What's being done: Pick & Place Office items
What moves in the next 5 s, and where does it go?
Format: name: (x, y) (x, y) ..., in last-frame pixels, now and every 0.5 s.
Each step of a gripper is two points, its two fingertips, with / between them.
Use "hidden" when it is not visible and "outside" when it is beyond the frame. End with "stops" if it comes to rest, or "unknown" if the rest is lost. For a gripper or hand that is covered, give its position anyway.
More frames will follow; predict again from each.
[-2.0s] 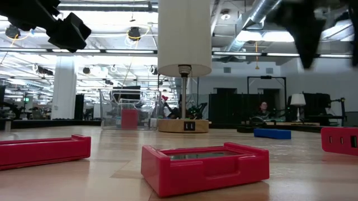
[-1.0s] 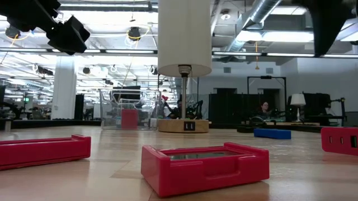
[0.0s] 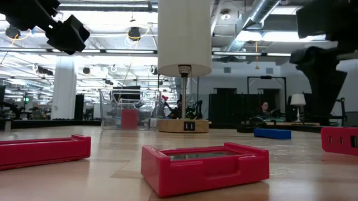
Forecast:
red USB wall charger: (347, 141) (343, 141) (329, 134) (237, 80) (173, 32) (158, 17) (154, 8) (150, 2) (115, 22) (103, 44) (122, 58)
robot's left gripper: (82, 47)/(48, 26) (79, 47)/(44, 24) (85, 62)/(54, 49) (99, 25)/(59, 23) outside outside outside outside outside (98, 50)/(94, 54) (125, 52)/(126, 52)
robot's right gripper: outside/(318, 121) outside/(317, 135) (330, 140)/(301, 135) (223, 74)/(211, 86) (154, 6)/(150, 29) outside/(137, 4) outside outside outside outside/(165, 30) (240, 29)/(231, 55)

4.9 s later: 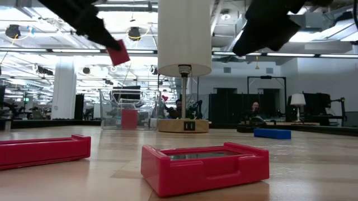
red USB wall charger: (117, 52) (136, 81) (135, 106) (138, 119) stops
red rectangular plastic case: (205, 169) (205, 169) (205, 169) (205, 169) (205, 169) (205, 169) (205, 169) (205, 169) (210, 170) (254, 141) (313, 94)
robot's left gripper: (118, 48)/(119, 49) (137, 80)/(140, 80) (135, 101)/(138, 100) (137, 94)/(141, 94) (121, 71)/(120, 68) (92, 27)/(78, 21) outside outside outside outside outside
robot's right gripper: (238, 31)/(228, 58) (244, 28)/(235, 52) (244, 27)/(235, 51) (251, 21)/(239, 48) (296, 3)/(261, 32) (282, 77)/(237, 80) (280, 152)/(219, 135) (248, 153)/(203, 137) outside/(191, 174) (257, 175)/(234, 164) outside

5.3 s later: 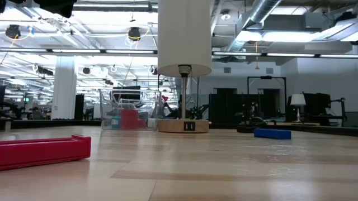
robot's right gripper: outside outside outside outside (302, 49)/(319, 50) (257, 75)/(260, 74) (272, 105)/(270, 101) (259, 80)/(267, 83) (252, 71)/(266, 82) (240, 77)/(253, 89) (235, 98)/(247, 109)

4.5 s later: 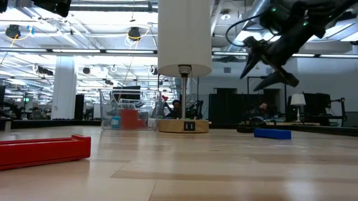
small flat black item: (248, 130) (248, 130) (248, 130) (248, 130) (248, 130) (248, 130) (248, 130) (248, 130) (248, 130) (246, 130) (258, 121)
robot's right gripper: (240, 77)/(253, 89) (235, 98)/(247, 109) (242, 79)/(249, 87) (254, 86)/(257, 87) (254, 98)/(256, 97) (264, 127)/(260, 124) (251, 116)/(247, 113) (249, 116)/(246, 112) (249, 120)/(246, 118) (250, 131)/(246, 129) (265, 134)/(262, 134)

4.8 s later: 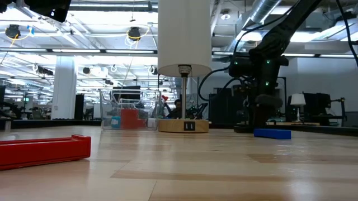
small flat black item: (246, 130) (276, 107) (306, 85) hidden hidden hidden hidden hidden hidden hidden hidden
robot's right gripper: (255, 133)/(251, 131) (283, 126)/(280, 127) (303, 85)/(297, 90) outside outside outside outside outside (276, 82)/(295, 89) (254, 126)/(272, 127) (260, 143)/(279, 141)

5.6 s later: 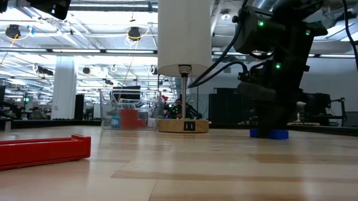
blue eraser block: (269, 134) (230, 80) hidden hidden hidden hidden hidden hidden hidden (354, 97) hidden
robot's right gripper: (264, 140)/(273, 138) (227, 76)/(237, 84) outside outside outside outside outside outside outside outside outside

